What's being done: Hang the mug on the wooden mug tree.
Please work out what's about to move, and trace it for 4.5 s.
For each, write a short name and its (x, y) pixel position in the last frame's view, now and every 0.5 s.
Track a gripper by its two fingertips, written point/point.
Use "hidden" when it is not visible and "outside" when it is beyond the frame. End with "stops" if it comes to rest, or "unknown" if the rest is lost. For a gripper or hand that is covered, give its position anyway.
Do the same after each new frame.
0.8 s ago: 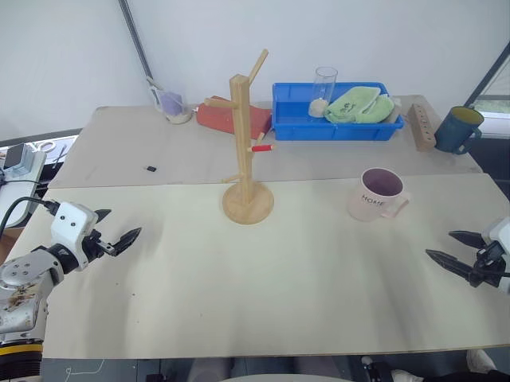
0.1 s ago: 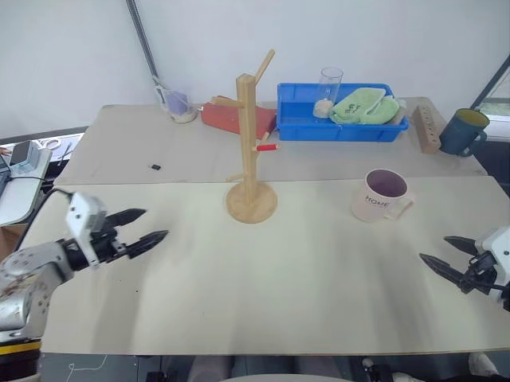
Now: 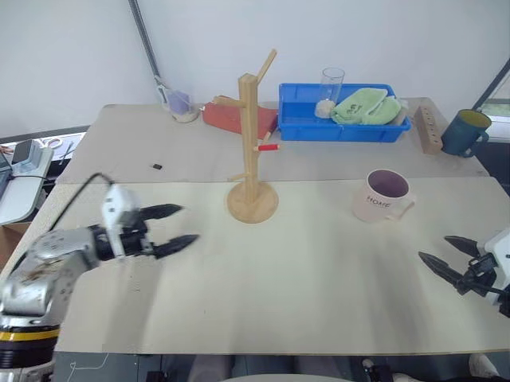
pink HOME mug: (376, 196) (376, 196) (376, 196) (371, 201) (331, 188) (293, 182) (279, 185) (277, 181) (272, 174) (266, 170)
left gripper: (183, 207)/(199, 236) (232, 211)/(239, 251) (271, 215)/(270, 262) (269, 210)/(270, 256) (223, 179)/(235, 219) (184, 156)/(205, 190) (179, 147)/(204, 181) (189, 143)/(214, 177) (189, 151)/(212, 185) (189, 149)/(210, 185)
right gripper: (444, 237)/(418, 252) (416, 226)/(402, 229) (392, 214)/(388, 208) (390, 212)/(387, 209) (350, 175)/(347, 177) (303, 152)/(301, 156) (283, 152)/(281, 157) (279, 146)/(278, 151) (273, 138)/(272, 144) (266, 135)/(265, 141)

